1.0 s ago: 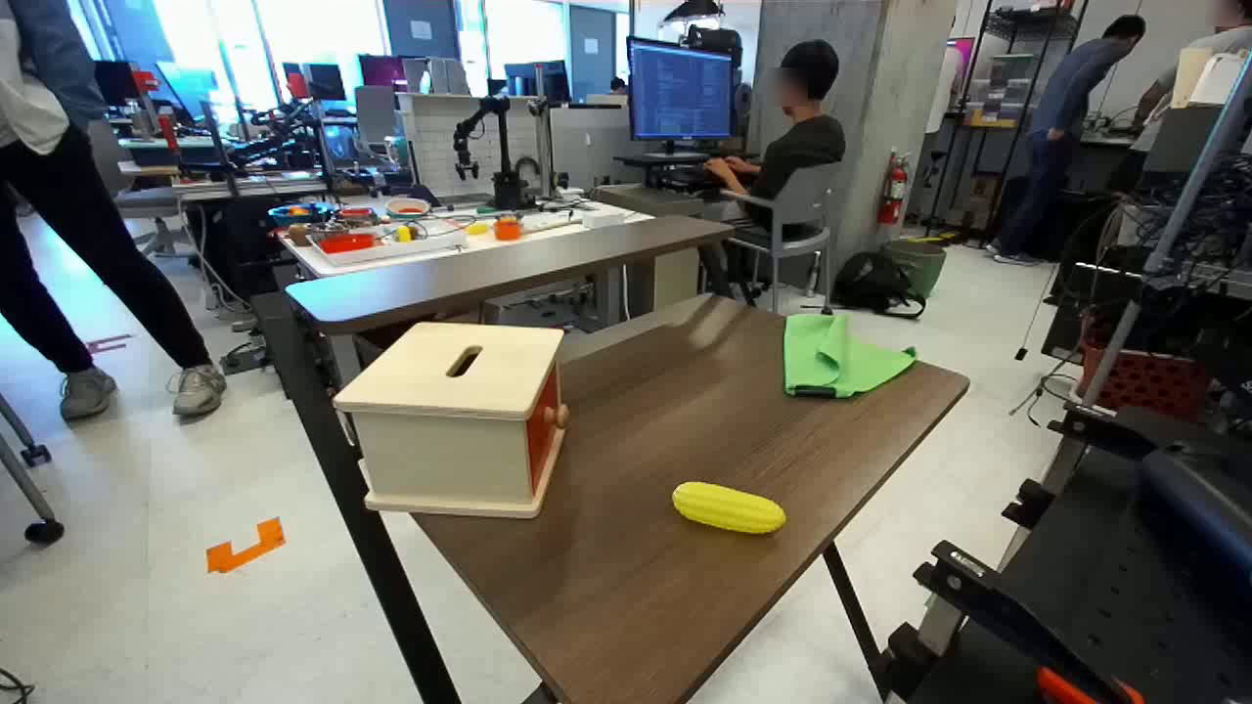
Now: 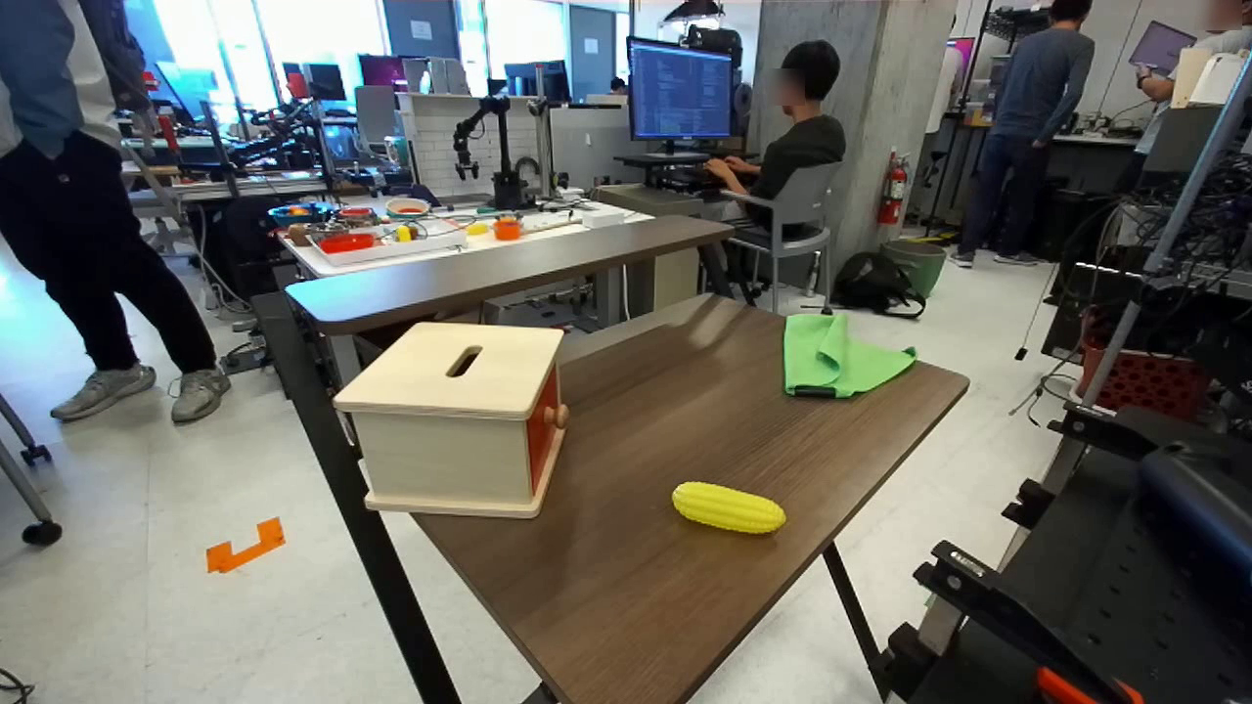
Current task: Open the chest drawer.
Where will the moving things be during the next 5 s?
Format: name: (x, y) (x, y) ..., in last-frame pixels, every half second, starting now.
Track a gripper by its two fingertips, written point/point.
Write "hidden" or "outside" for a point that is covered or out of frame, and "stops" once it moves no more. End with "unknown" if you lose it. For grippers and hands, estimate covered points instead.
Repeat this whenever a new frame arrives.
gripper: outside outside (682, 136)/(609, 162) (697, 277)/(650, 319) (716, 284)/(671, 334) (698, 333)/(668, 387) (658, 366)/(632, 420) (610, 390)/(578, 443) (580, 399)/(554, 453) (570, 429)/(561, 455) (574, 430)/(569, 446)

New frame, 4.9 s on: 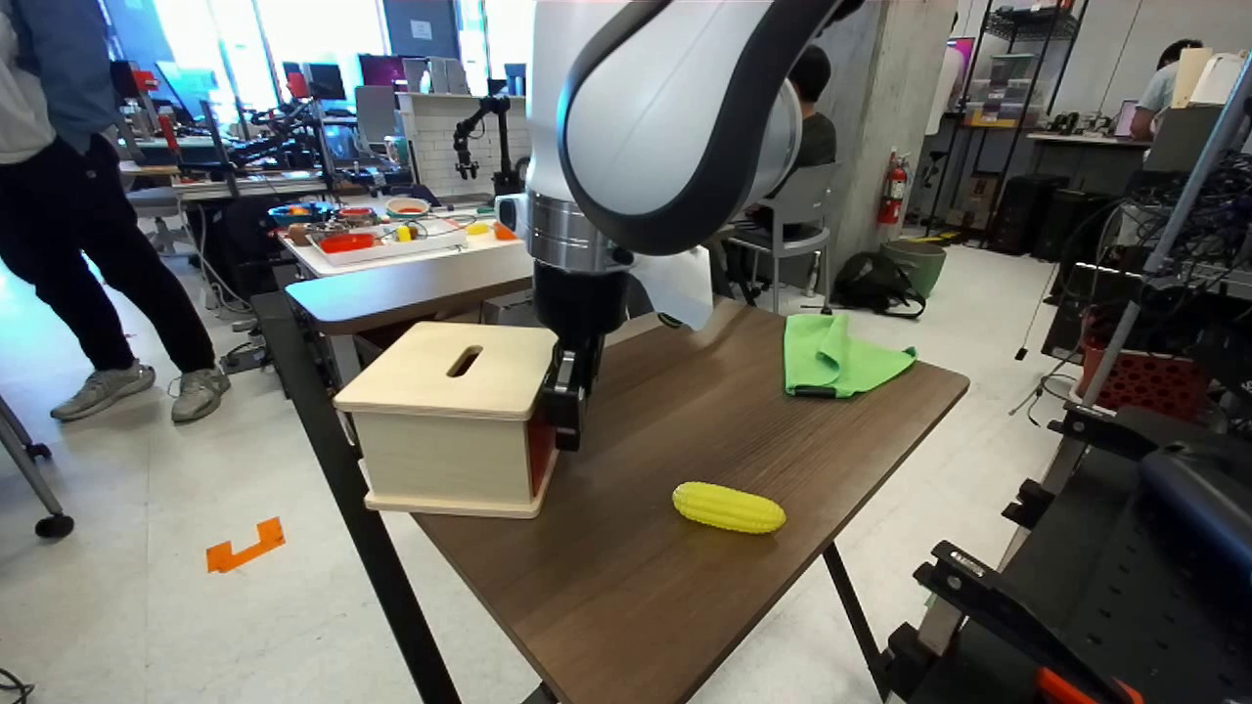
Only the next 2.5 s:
wooden drawer with red front: (466, 422) (476, 422) (514, 422) (526, 424) (537, 425) (548, 426)
gripper: (573, 429)/(568, 445) (582, 431)/(578, 447) (621, 433)/(618, 450) (652, 436)/(650, 453) (671, 418)/(666, 466) (672, 349)/(660, 399)

